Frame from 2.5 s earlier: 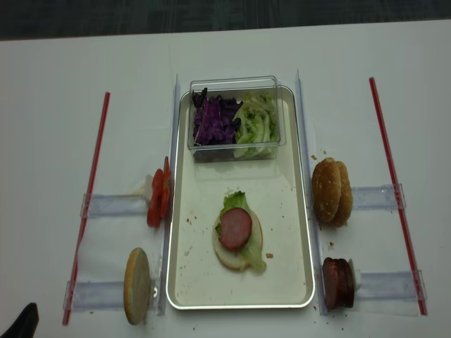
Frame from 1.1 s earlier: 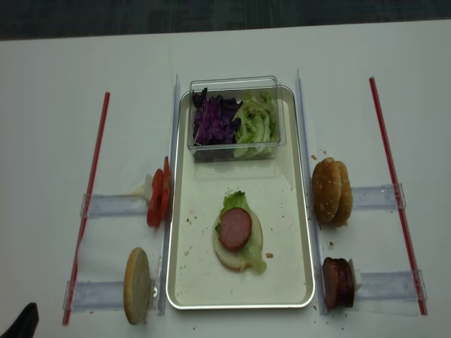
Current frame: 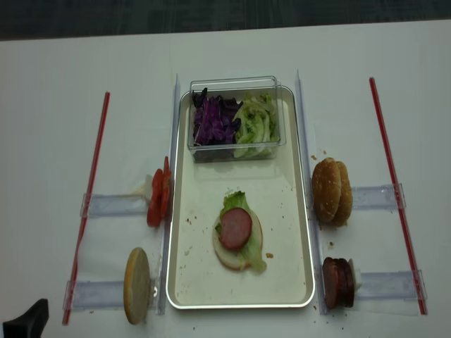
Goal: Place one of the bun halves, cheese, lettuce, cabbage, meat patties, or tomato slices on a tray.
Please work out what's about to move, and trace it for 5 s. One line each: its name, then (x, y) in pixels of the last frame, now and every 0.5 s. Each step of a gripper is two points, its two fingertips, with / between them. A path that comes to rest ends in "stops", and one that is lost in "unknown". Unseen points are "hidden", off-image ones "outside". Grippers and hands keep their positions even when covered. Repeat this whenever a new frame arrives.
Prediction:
black robot gripper: (46, 299)/(0, 310) (56, 262)/(1, 270) (65, 200)/(4, 208) (82, 126)/(24, 128) (101, 87)/(49, 89) (108, 80)/(58, 82) (124, 79)/(76, 78) (153, 74)/(110, 72) (192, 80)/(153, 76) (219, 101)/(184, 96) (227, 116)/(196, 111)

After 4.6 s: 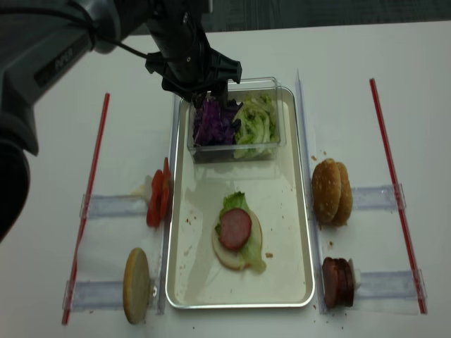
purple cabbage piece: (214, 117) (214, 117) (214, 118) (214, 118) (214, 120) (214, 120) (214, 118) (214, 107) (214, 98) (216, 93) (219, 90)
black robot gripper: (223, 106)/(190, 101) (229, 118)/(198, 114) (229, 122)/(200, 119) (228, 126)/(202, 123) (221, 127)/(210, 126) (217, 125)/(212, 125) (219, 122)/(214, 121) (219, 108)/(214, 107) (220, 97)/(215, 96) (223, 91)/(218, 90) (226, 88)/(221, 87)

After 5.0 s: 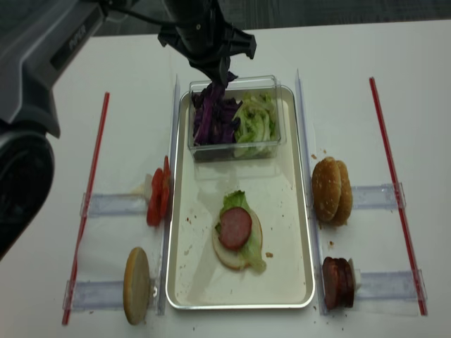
purple cabbage piece: (218, 87) (231, 123) (239, 156) (236, 187) (234, 217) (240, 209) (240, 223) (241, 227) (241, 227) (245, 231) (248, 236)
black robot gripper: (225, 85)/(220, 84) (238, 123)/(233, 121) (244, 160)/(238, 158) (238, 196)/(232, 193) (232, 232)/(225, 229) (235, 228)/(228, 226) (239, 234)/(233, 232) (242, 239)/(235, 236) (243, 239)/(234, 235) (245, 237)/(229, 230) (246, 235)/(225, 225)

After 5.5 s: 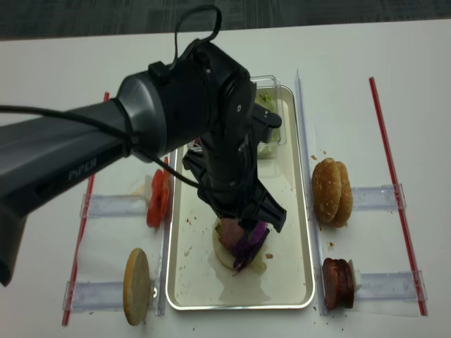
black robot gripper: (248, 233)/(221, 220) (253, 203)/(224, 184) (248, 194)/(218, 177) (210, 150)/(179, 140) (159, 126)/(128, 121) (108, 102)/(77, 103) (90, 103)/(59, 105) (78, 126)/(41, 128) (55, 160)/(6, 165) (35, 231)/(1, 236) (18, 280)/(0, 288)

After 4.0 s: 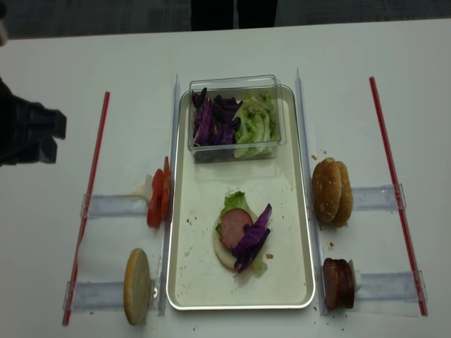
black robot gripper: (54, 163)/(4, 168) (33, 237)/(1, 242) (18, 280)/(0, 288) outside outside (11, 309)/(0, 323) (16, 302)/(0, 317) stops

